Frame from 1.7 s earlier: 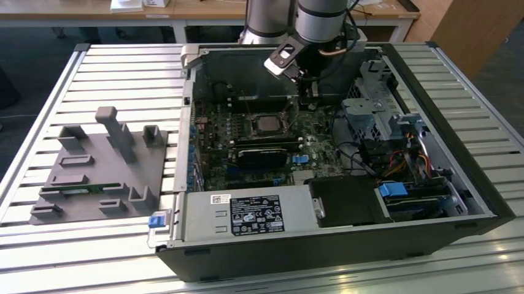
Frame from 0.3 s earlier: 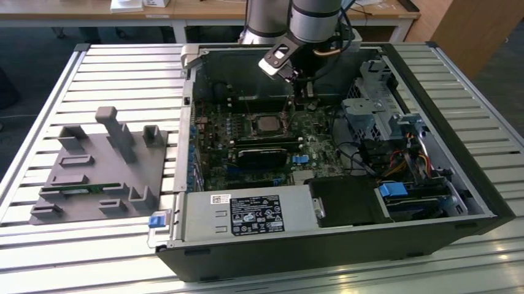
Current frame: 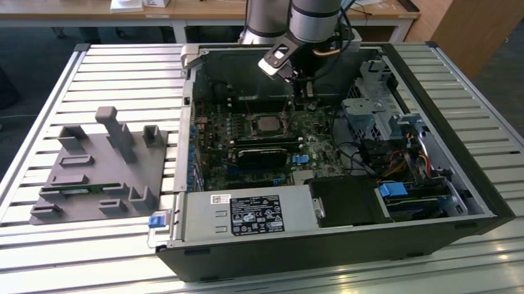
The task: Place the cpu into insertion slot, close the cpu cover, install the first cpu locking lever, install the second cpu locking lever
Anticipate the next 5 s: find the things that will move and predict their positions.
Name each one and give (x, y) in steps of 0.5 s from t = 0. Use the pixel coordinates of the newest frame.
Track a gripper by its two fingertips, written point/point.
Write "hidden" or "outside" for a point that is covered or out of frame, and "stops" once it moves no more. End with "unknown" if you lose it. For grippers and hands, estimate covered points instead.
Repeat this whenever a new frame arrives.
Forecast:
metal CPU socket cover: (288, 114) (288, 114) (288, 113) (287, 113) (285, 113) (280, 115) (271, 121) stops
gripper: (297, 115)/(297, 115) (296, 115)/(296, 115) (296, 115)/(296, 115) (294, 115)/(294, 115) (292, 115)/(292, 115) (288, 116)/(288, 116) (286, 118)/(285, 118) (282, 121)/(282, 120) (274, 122)/(274, 122) (273, 125)/(273, 124) (268, 125)/(268, 125)

